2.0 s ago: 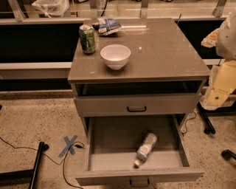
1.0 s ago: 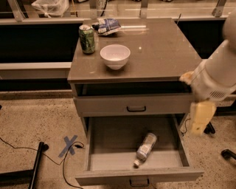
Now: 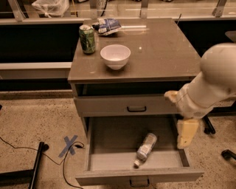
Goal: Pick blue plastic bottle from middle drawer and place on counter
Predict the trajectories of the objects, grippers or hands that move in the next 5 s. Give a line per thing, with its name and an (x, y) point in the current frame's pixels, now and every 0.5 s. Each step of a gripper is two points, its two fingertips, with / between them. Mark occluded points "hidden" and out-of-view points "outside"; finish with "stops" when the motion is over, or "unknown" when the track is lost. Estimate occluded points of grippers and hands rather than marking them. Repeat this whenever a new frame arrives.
robot gripper: (164, 95)/(181, 148) (150, 110)/(170, 159) (147, 110)/(168, 158) (145, 119)/(171, 160) (143, 129)/(175, 162) (143, 127)/(175, 159) (141, 125)/(172, 154) (137, 132)/(169, 152) (137, 139)/(166, 152) (138, 142)/(162, 152) (140, 142)/(157, 150)

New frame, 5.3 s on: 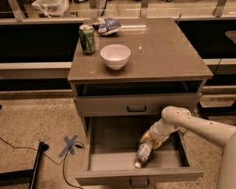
blue plastic bottle: (145, 151) (152, 147) (162, 143) (170, 137) (171, 123) (179, 94) (171, 76) (155, 64) (140, 52) stops
robot gripper: (141, 142)/(154, 148) (149, 138)/(159, 146) (161, 133)/(168, 142) (170, 127)/(176, 139) (171, 114)/(181, 126) (178, 82)/(189, 97) (169, 63)/(182, 78) (152, 52)/(168, 66) (136, 41)/(153, 53) (135, 42)/(152, 52) (134, 40)/(154, 51)

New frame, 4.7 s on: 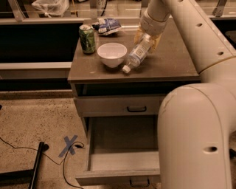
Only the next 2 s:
blue plastic bottle: (139, 52) (141, 52) (144, 52) stops
robot gripper: (135, 43)/(152, 52) (134, 38)/(155, 51) (127, 28)/(163, 53) (133, 22)/(171, 49) (150, 8)/(185, 45)

